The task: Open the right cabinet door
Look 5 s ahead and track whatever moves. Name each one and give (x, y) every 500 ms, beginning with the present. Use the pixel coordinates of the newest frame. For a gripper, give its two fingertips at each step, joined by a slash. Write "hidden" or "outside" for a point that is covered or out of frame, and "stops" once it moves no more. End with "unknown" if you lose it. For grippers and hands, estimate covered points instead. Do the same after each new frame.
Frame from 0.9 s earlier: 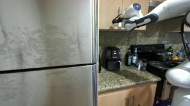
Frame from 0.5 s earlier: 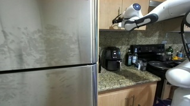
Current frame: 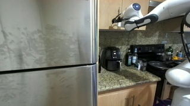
gripper: (119, 24)/(113, 23) (122, 23)/(115, 23) (131, 15)/(124, 17) (137, 12)/(129, 14) (130, 22)/(124, 22) (127, 21)/(122, 20) (127, 21)/(124, 21) (125, 18)/(125, 18) (126, 18)/(126, 18) (129, 17)/(129, 17) (132, 16)/(132, 16)

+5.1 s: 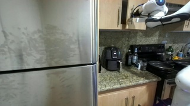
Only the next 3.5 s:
wooden cabinet door with metal handle: (137, 14) (137, 14) (137, 14) (137, 14) (138, 14) (143, 14) (151, 14) (157, 14)
gripper: (132, 17)/(132, 17) (130, 17)/(130, 17) (132, 17)/(132, 17) (132, 17)/(132, 17) (132, 17)/(132, 17) (141, 15)/(141, 15) (162, 13)/(162, 13) (169, 12)/(169, 12)

